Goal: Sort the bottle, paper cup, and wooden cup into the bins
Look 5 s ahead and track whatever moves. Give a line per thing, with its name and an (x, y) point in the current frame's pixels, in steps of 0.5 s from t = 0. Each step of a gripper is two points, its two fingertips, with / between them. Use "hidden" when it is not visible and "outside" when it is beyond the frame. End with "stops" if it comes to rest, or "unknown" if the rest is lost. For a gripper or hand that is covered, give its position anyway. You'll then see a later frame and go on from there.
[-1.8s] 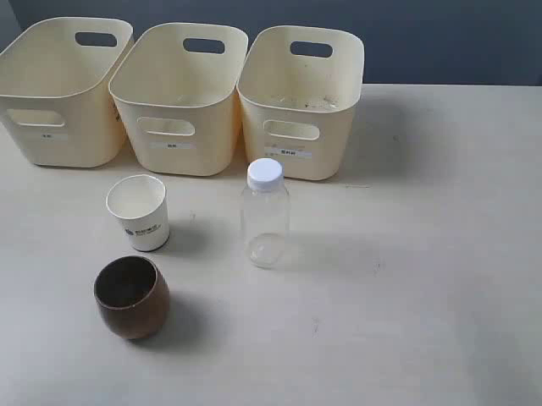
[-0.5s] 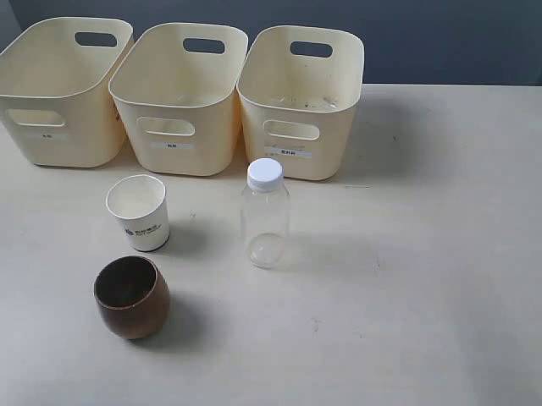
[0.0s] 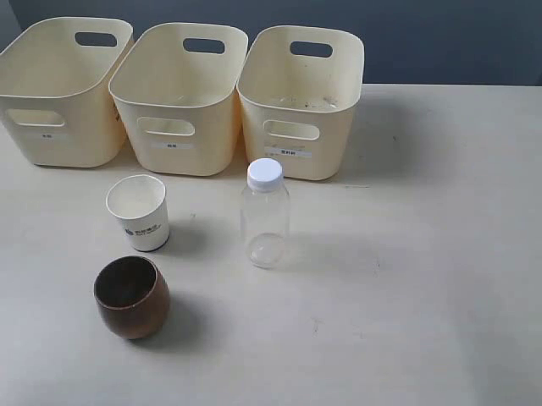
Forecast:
clear plastic bottle with white cap: (265, 213) (265, 213) (265, 213) (265, 213) (265, 213) (268, 213) (271, 213) (269, 213) (266, 212) (258, 175) (304, 42)
black robot gripper: outside outside outside outside (261, 178)/(230, 145) (258, 187)/(231, 152) (255, 195)/(232, 158) (257, 199)/(237, 162) (260, 202)/(241, 167) (255, 170)/(239, 139) outside

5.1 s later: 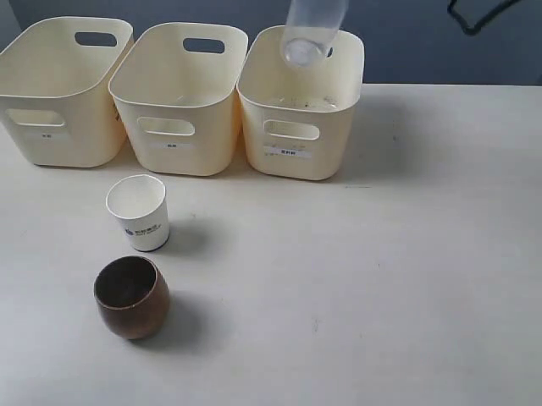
clear plastic bottle with white cap: (317, 14) (312, 89) (309, 95) (305, 90) (302, 87) hidden hidden hidden hidden (302, 87) (302, 87)
white paper cup: (139, 212) (139, 212) (139, 212) (139, 212) (139, 212) (139, 212) (139, 213) (140, 214) (141, 214) (145, 211) (127, 130)
black robot gripper: outside (312, 79)/(294, 61) (305, 93)/(291, 73) (308, 51)/(291, 32) (251, 52)/(219, 37) (161, 140)/(135, 115) (103, 193)/(79, 162) (93, 194)/(65, 162) (98, 208)/(69, 176) (120, 219)/(112, 189) (106, 144)/(110, 111)

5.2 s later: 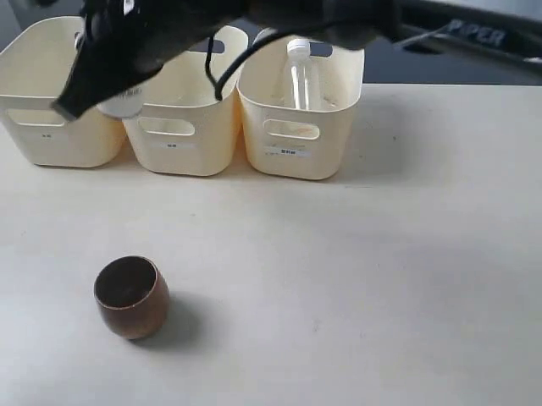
white paper cup: (113, 78) (206, 49) (202, 81) (199, 112) hidden hidden hidden hidden (198, 118) stops
brown wooden cup: (132, 297) (132, 297) (132, 297) (132, 297) (132, 297) (132, 297) (120, 268) (105, 233) (45, 128) (61, 76) (73, 36)
black robot gripper: (91, 95)/(95, 59) (188, 59)/(200, 36) (184, 79)/(194, 56) (180, 99)/(189, 77) (140, 177)/(130, 150) (91, 269)/(58, 235) (82, 276)/(53, 239) (83, 261)/(64, 222) (42, 174)/(34, 129) (66, 112)/(54, 77) (84, 64)/(69, 36)

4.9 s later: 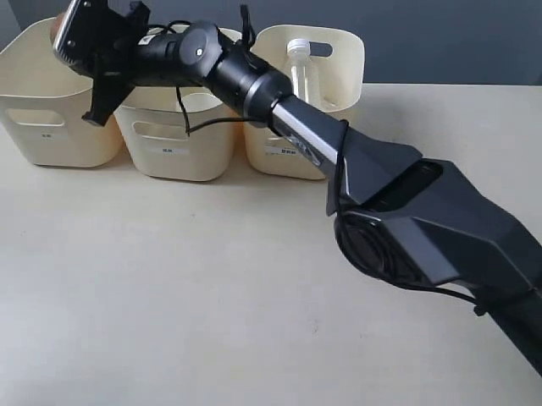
brown wooden cup: (74, 36) (72, 40) (71, 64) (69, 81) (66, 87) (69, 87) (72, 88) stops
black robot gripper: (85, 63)/(69, 36) (82, 67)/(68, 40) (78, 81)/(66, 55) outside outside outside outside outside outside (486, 225)/(489, 154) outside

